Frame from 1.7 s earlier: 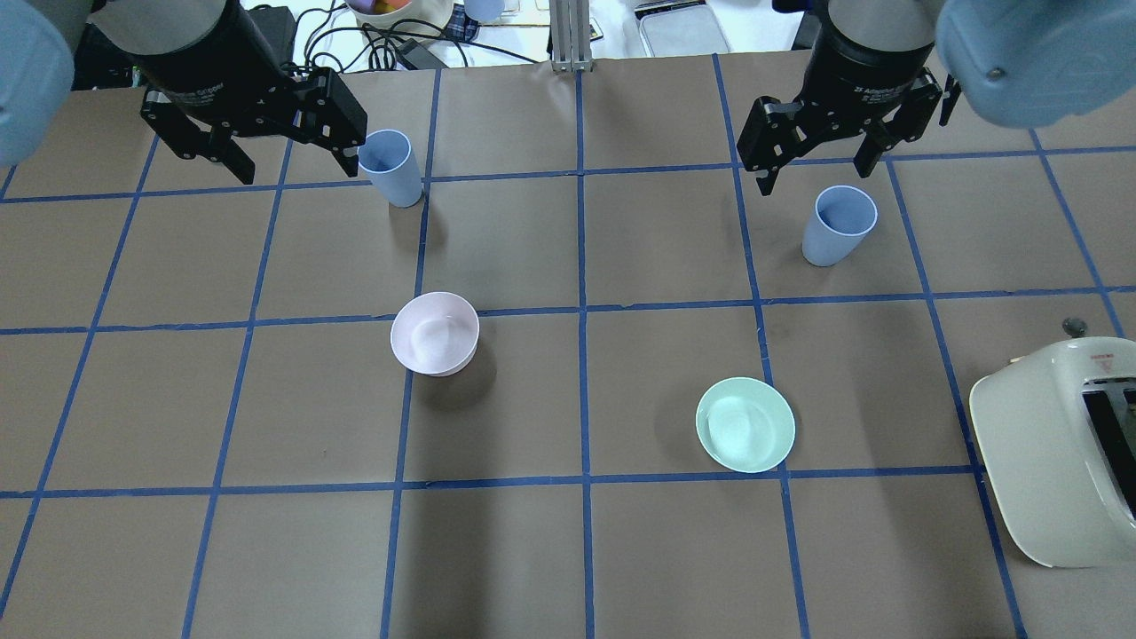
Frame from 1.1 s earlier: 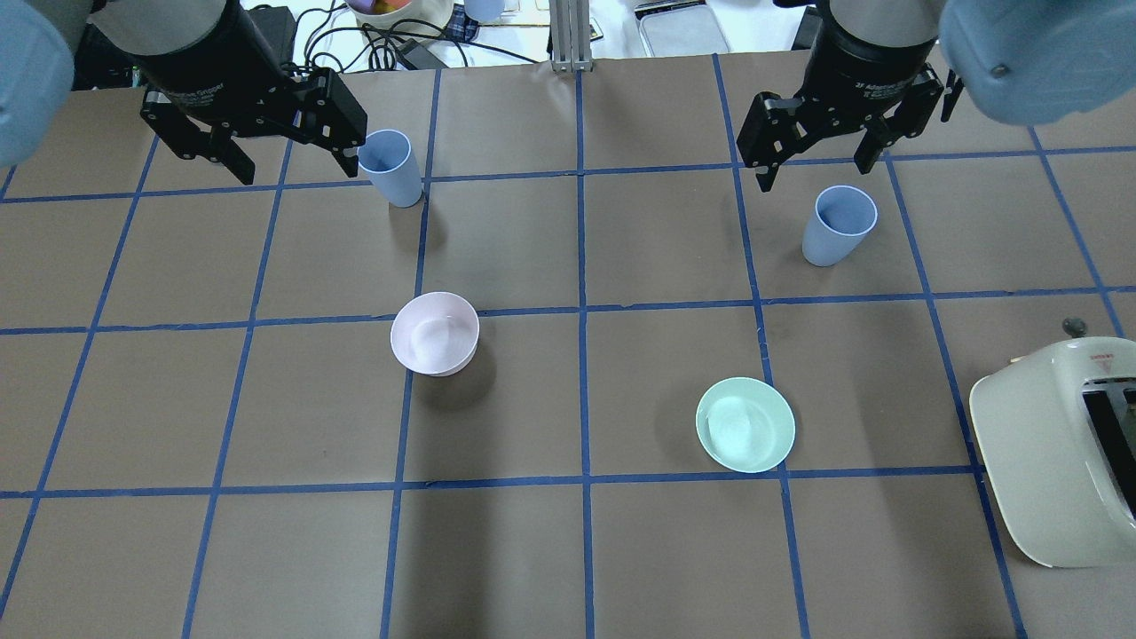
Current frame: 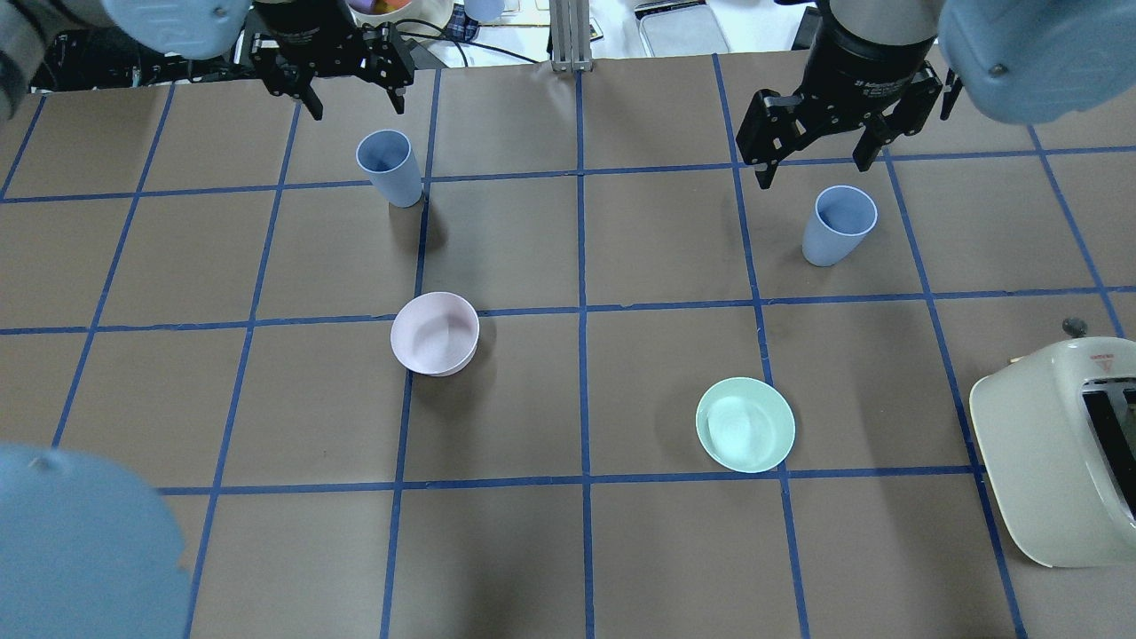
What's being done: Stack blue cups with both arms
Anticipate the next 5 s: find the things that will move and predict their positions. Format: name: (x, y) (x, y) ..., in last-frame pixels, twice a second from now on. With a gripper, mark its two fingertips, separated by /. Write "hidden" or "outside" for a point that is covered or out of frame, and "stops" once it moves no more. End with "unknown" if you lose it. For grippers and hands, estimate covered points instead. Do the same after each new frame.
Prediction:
blue cup: (391, 169) (391, 169) (392, 170) (396, 168) (460, 181) (533, 198) (575, 279) (576, 289) stops
robot's left gripper: (323, 114)/(398, 107) (369, 115)/(430, 111) (386, 149)/(437, 147) (414, 159)/(419, 159) (481, 152)/(484, 152) (589, 212)/(593, 212) (600, 274)/(604, 274) (574, 269)/(614, 269) (501, 187)/(576, 183) (396, 114)/(483, 111) (352, 130)/(442, 127)
robot's right gripper: (764, 180)/(854, 165) (764, 180)/(854, 165) (772, 181)/(862, 167) (785, 179)/(874, 166) (807, 168)/(892, 159) (839, 158)/(916, 151) (826, 172)/(893, 165) (831, 191)/(895, 186) (832, 203)/(897, 198) (833, 207)/(895, 202) (845, 216)/(871, 214)

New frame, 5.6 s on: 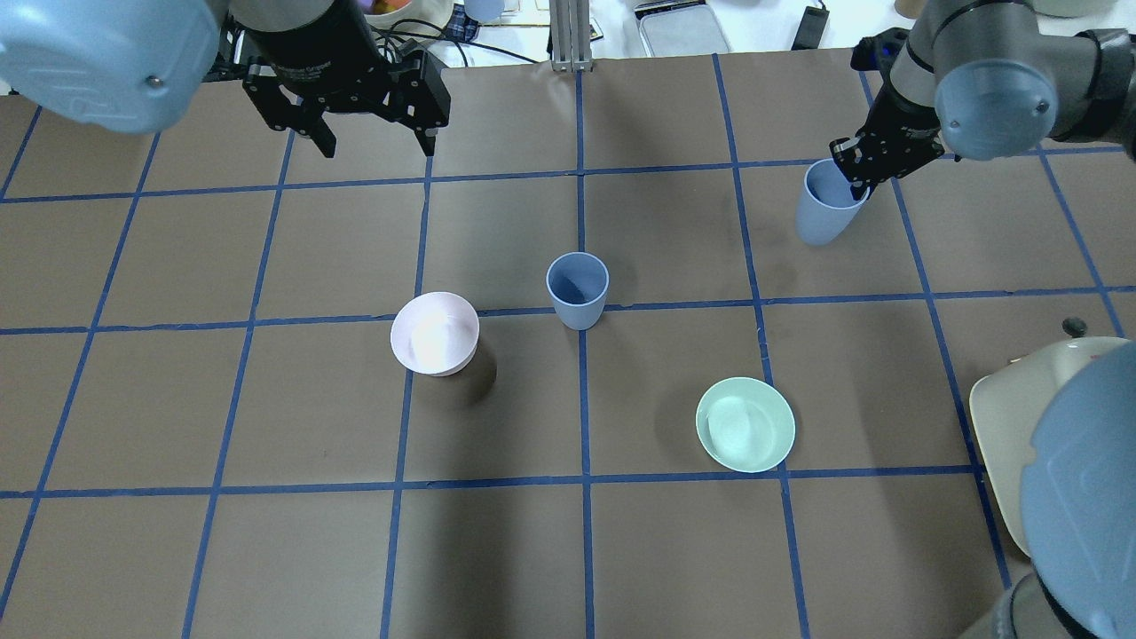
blue cup: (829, 202) (708, 197) (596, 233) (580, 247) (573, 256) (574, 262) stops
robot's left gripper: (336, 150)/(426, 147) (308, 162)/(400, 157) (304, 167)/(397, 163) stops
robot's right gripper: (855, 194)/(858, 193) (741, 189)/(745, 190) (632, 226)/(636, 226) (605, 244)/(608, 245) (603, 248)/(607, 249) (603, 254)/(606, 254) (591, 239)/(622, 242) (616, 206)/(692, 207) (682, 195)/(766, 185) (726, 185)/(814, 174) (736, 186)/(824, 179)

